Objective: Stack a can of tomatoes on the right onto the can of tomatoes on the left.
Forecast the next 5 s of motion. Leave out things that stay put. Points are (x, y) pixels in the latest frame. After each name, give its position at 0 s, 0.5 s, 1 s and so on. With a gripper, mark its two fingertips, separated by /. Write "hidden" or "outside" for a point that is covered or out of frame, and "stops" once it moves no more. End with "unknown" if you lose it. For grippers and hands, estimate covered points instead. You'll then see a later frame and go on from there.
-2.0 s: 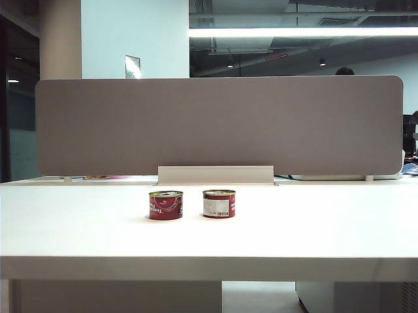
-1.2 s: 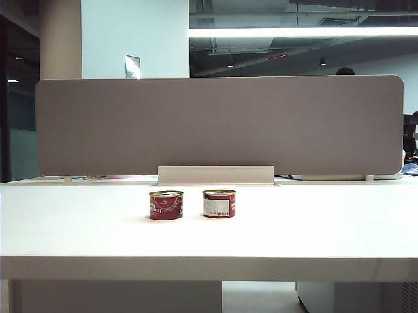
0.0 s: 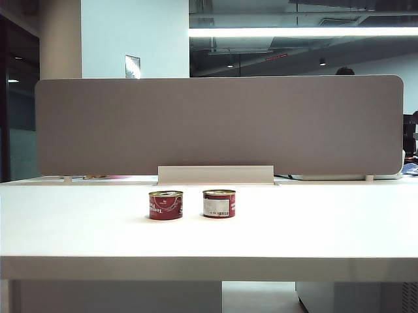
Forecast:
robot's right gripper: outside outside (386, 93)/(387, 93) (299, 115)/(299, 115) (238, 140)/(252, 143) (211, 164)/(249, 168) (206, 203)/(245, 202) (197, 199)/(237, 199) (197, 207)/(237, 206) (202, 202)/(231, 201) (203, 201)/(228, 200)

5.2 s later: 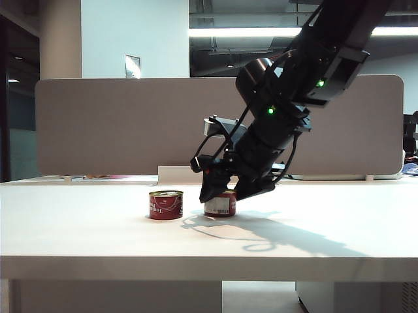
red tomato can with white label: (220, 203) (199, 171) (178, 159) (170, 166) (168, 174) (167, 179) (167, 179) (166, 182) stops
robot's right gripper: (203, 199)/(228, 199) (183, 158)/(207, 158) (166, 156)/(191, 155) (153, 161)/(178, 159) (152, 171)/(177, 169) (150, 179)/(175, 177) (150, 179)/(175, 177) (148, 182)/(179, 179) (139, 181)/(180, 179) (190, 96)/(217, 96) (295, 78)/(295, 78)

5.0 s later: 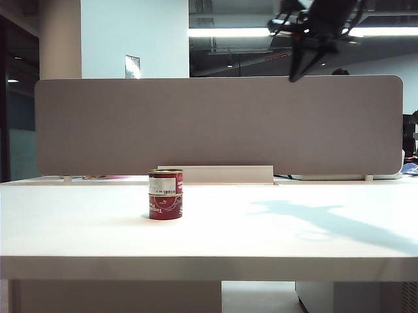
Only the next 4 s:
robot's right gripper: (293, 78)/(294, 78) (347, 81)/(347, 81) outside outside outside outside outside stops

